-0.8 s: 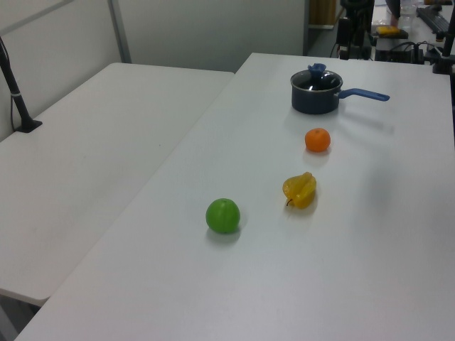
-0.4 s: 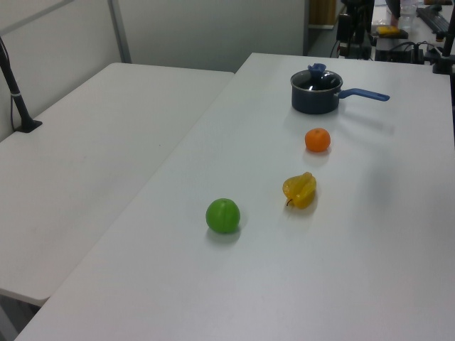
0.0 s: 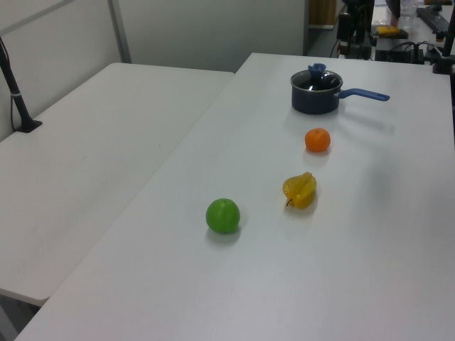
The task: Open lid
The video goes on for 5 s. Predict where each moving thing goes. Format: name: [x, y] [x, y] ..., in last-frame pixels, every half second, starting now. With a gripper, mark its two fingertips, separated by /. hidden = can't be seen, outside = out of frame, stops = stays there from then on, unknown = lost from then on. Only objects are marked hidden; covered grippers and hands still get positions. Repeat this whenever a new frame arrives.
glass lid with blue knob: [316, 79] [316, 79] [316, 79] [316, 79] [316, 79] [317, 78] [314, 70] [286, 93] [268, 133] [257, 158] [254, 162]
gripper: [359, 42]/[345, 55] [353, 36]/[337, 47] [339, 45]/[322, 55] [329, 58]/[312, 68] [328, 65]/[311, 74] [324, 68]/[312, 74] [322, 58]/[310, 64] [294, 74]/[282, 80] [270, 121]/[259, 130] [261, 144]/[252, 155] [258, 147]/[249, 159]

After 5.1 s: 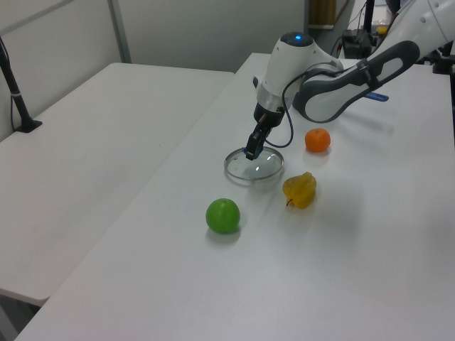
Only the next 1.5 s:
gripper: [258, 147]/[249, 159] [259, 149]/[250, 162] [260, 133]/[248, 150] [310, 75]/[296, 91]

